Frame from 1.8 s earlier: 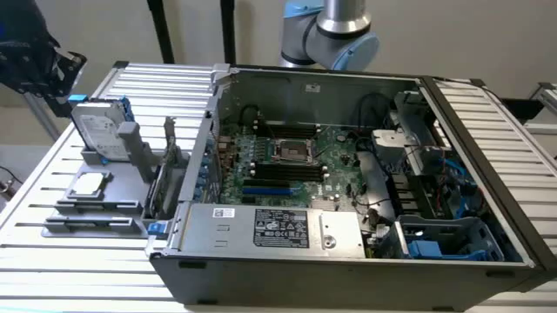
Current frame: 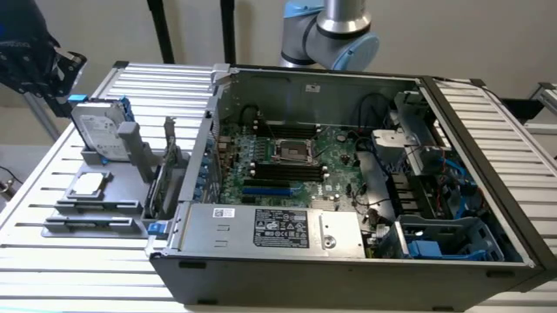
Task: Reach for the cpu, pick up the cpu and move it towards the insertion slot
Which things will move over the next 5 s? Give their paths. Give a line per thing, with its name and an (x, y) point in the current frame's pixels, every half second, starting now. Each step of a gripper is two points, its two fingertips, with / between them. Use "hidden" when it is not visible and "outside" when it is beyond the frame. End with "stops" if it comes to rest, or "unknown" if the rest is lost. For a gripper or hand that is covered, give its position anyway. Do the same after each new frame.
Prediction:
black two-finger gripper: (60, 116)/(67, 116) (60, 116)/(67, 116) (60, 116)/(67, 116) (57, 116)/(64, 116) (51, 117)/(58, 117) (46, 118)/(54, 117) (45, 120)/(52, 118) (41, 121)/(49, 119) (37, 121)/(47, 120) (32, 120)/(51, 119) (28, 118)/(56, 118)

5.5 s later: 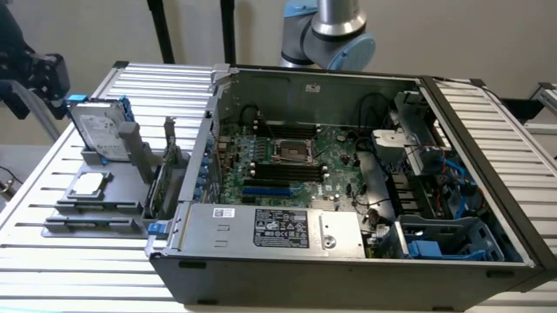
black two-finger gripper: (23, 116)/(60, 117) (20, 118)/(65, 119) (21, 122)/(68, 123) (23, 128)/(70, 129) (25, 134)/(71, 135) (27, 140)/(73, 141) (29, 145)/(75, 146) (33, 150)/(78, 151) (37, 155)/(82, 156) (42, 158)/(87, 159) (47, 162)/(91, 163)

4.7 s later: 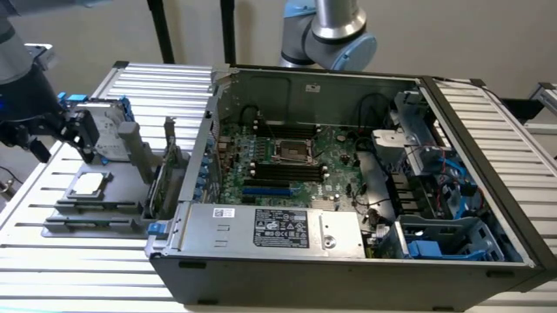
black two-finger gripper: (44, 160)/(89, 161) (48, 164)/(92, 164) (51, 167)/(94, 167) (54, 170)/(96, 171) (56, 173)/(97, 174) (59, 176)/(99, 177) (62, 178)/(102, 180) (63, 179)/(103, 181) stops

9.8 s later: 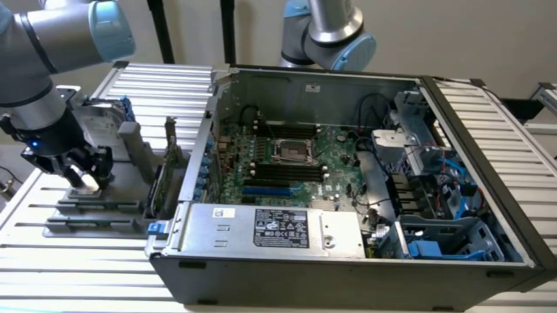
square silver cpu: (89, 183) (85, 178) (81, 172) (77, 166) (73, 160) (74, 151) (74, 142) (75, 132) (84, 124) (95, 117) (106, 112)
black two-finger gripper: (77, 185)/(104, 186) (74, 180)/(100, 181) (70, 174)/(96, 175) (66, 169)/(92, 170) (62, 163)/(89, 164) (62, 154)/(90, 155) (62, 144)/(92, 146) (62, 135)/(93, 137) (70, 127)/(102, 129) (80, 120)/(114, 122) (91, 114)/(126, 116)

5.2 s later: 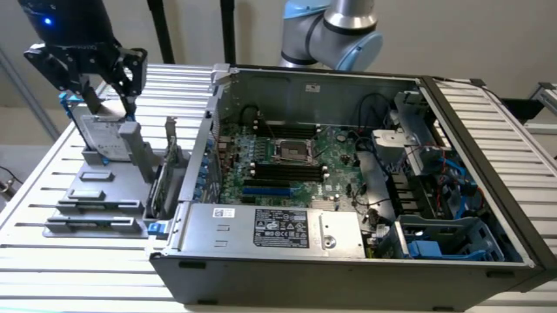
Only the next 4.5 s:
square silver cpu: (111, 110) (124, 106) (138, 102) (154, 101) (170, 101) (186, 100) (202, 100) (218, 100) (234, 100) (250, 100)
black two-finger gripper: (95, 111)/(131, 114) (108, 107)/(144, 110) (122, 103)/(158, 105) (138, 102)/(173, 105) (153, 102)/(189, 105) (169, 102)/(205, 105) (185, 102)/(221, 104) (201, 102)/(236, 105) (217, 102)/(252, 105) (233, 102)/(267, 105)

